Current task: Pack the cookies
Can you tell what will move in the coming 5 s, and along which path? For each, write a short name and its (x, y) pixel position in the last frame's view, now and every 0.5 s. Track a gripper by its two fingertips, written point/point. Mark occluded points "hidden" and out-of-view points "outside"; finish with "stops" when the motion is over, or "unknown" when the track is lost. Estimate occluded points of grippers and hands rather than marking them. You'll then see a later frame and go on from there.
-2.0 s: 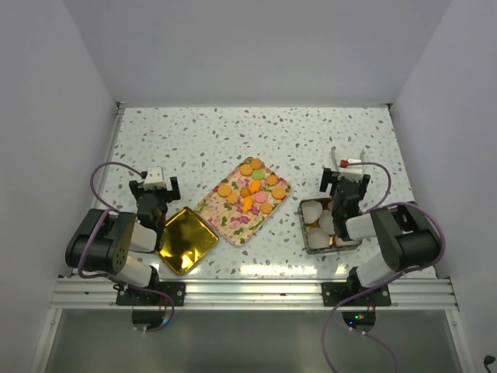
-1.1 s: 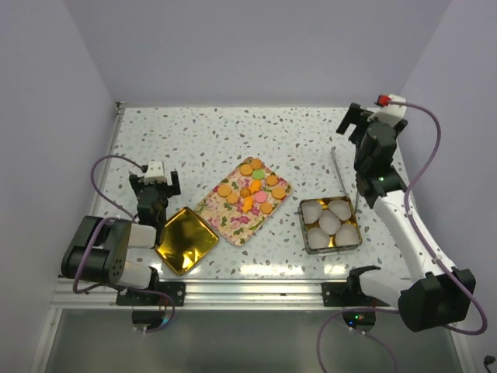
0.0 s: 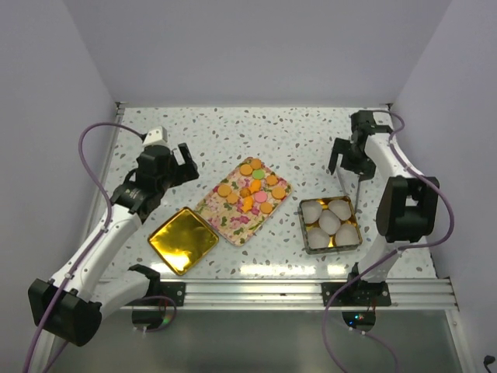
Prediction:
metal tongs: (349, 177) (349, 177) (349, 177) (349, 173) (350, 155) (330, 133) (298, 150) (280, 186) (273, 189) (267, 188) (263, 189)
robot's left gripper: (169, 173)/(196, 166) (165, 179)/(192, 172) (167, 181)/(194, 174) (169, 182)/(196, 175) (170, 180)/(197, 173) (175, 173)/(202, 166) (173, 173)/(200, 165) (169, 178)/(197, 171) (163, 184)/(190, 177) (157, 188)/(184, 180) (154, 193)/(182, 184)
robot's right gripper: (334, 174)/(359, 180) (338, 183)/(362, 190) (336, 190)/(360, 197) (341, 190)/(357, 194) (350, 162)/(366, 167) (321, 136)/(336, 141) (297, 158)/(311, 160) (280, 193)/(291, 192) (276, 196)/(290, 194) (267, 193)/(280, 191) (262, 193)/(275, 191)

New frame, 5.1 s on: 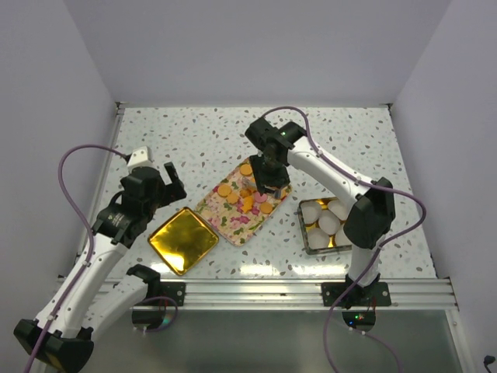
metal tongs: (262, 189) (265, 187) (274, 181) (296, 184) (313, 204) (316, 214) (315, 211) (309, 200) (299, 196) (285, 188) (281, 183)
orange fish-shaped cookie: (254, 187) (254, 187) (263, 177) (287, 170) (305, 192) (307, 210) (308, 221) stops
robot's left gripper: (154, 193)/(182, 184) (154, 195)/(182, 186) (146, 195)/(175, 186) (140, 187)/(167, 180) (143, 185)/(169, 180) (145, 178)/(171, 173) (142, 186)/(168, 182) stops
robot's right gripper: (262, 193)/(275, 191) (265, 195)/(274, 192) (268, 185)/(277, 183) (300, 191)/(310, 190) (315, 214)/(325, 216) (317, 229)/(328, 231) (314, 221)/(331, 224) (309, 199)/(326, 201) (301, 207)/(317, 207) (283, 197)/(299, 196) (274, 183)/(289, 182)

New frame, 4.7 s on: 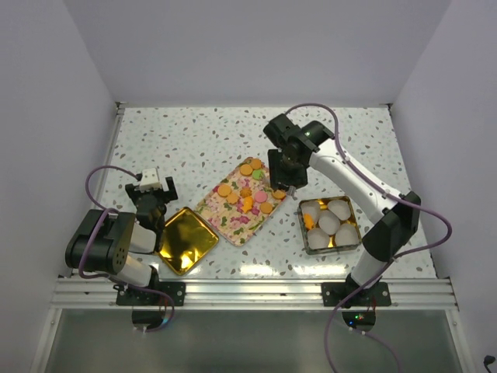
metal tongs: (278, 183) (283, 184) (293, 189) (295, 192) (284, 186) (279, 181) (276, 182) (275, 185) (275, 184) (304, 182) (328, 203)
round orange cookie: (272, 180) (272, 180) (272, 180) (272, 180) (272, 180) (272, 180) hidden hidden hidden (310, 162) hidden
robot's right gripper: (276, 189)/(291, 189) (278, 187)/(293, 186) (293, 196)/(308, 194) (296, 199)/(310, 196) (275, 190)/(289, 187) (277, 187)/(291, 184) (272, 189)/(285, 187) (271, 192)/(284, 190) (273, 193)/(283, 191) (296, 180)/(306, 180) (331, 211)/(341, 213)

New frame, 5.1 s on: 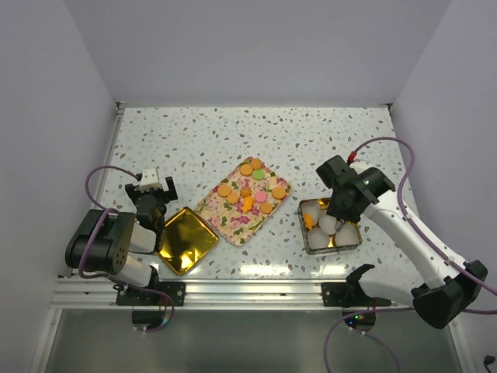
metal tongs: (333, 211) (335, 215) (336, 211) (317, 198) (280, 195) (266, 198) (265, 204) (264, 213) (266, 219) (265, 216) (263, 216)
robot's right gripper: (337, 214)/(346, 217) (335, 219)/(346, 223) (332, 216)/(350, 221) (321, 205)/(339, 208) (272, 204)/(289, 202) (264, 207)/(278, 204) (265, 208)/(279, 205) (262, 217)/(275, 213) (265, 227)/(278, 224) (262, 223)/(275, 220) (262, 223)/(273, 220)

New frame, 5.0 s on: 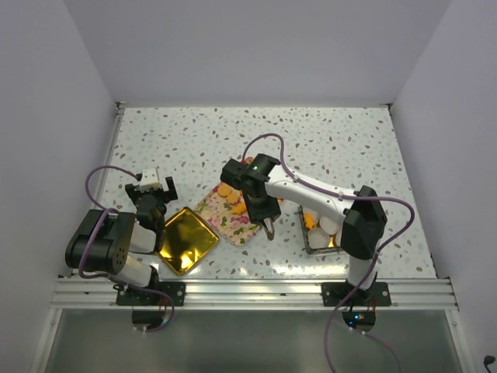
metal tongs: (263, 217) (264, 193) (305, 200) (326, 226) (332, 233) (333, 225) (321, 211) (267, 205) (249, 202) (246, 217) (247, 220)
round pink cookie: hidden hidden (296, 181) (318, 206) (325, 217) (328, 223) stops
robot's right gripper: (262, 223)/(273, 220) (264, 200)/(274, 198) (307, 207)/(318, 208) (325, 233)/(336, 235) (330, 240)/(342, 243) (332, 236)/(347, 242) (322, 214)/(336, 217) (263, 215)/(278, 213) (244, 213)/(258, 211) (241, 229)/(254, 226) (243, 230)/(257, 227)

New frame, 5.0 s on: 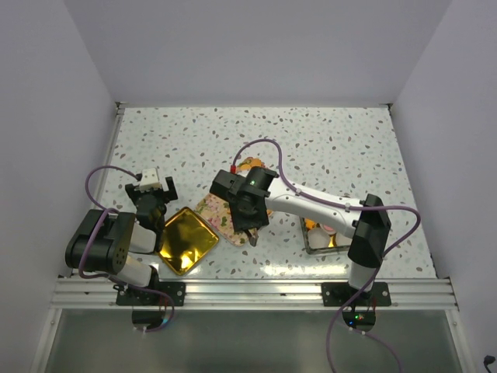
metal tongs: (247, 220) (247, 222) (248, 224) (254, 224) (264, 220) (262, 219) (253, 210) (249, 203) (254, 218) (258, 217) (251, 212)
robot's right gripper: (243, 230)/(257, 227) (243, 231)/(256, 228) (245, 233)/(258, 230) (251, 234)/(264, 231) (263, 232)/(277, 229) (263, 226)/(277, 221) (251, 220)/(264, 215) (246, 212)/(259, 208) (254, 224)/(266, 219) (259, 222)/(271, 217) (254, 221)/(266, 215)

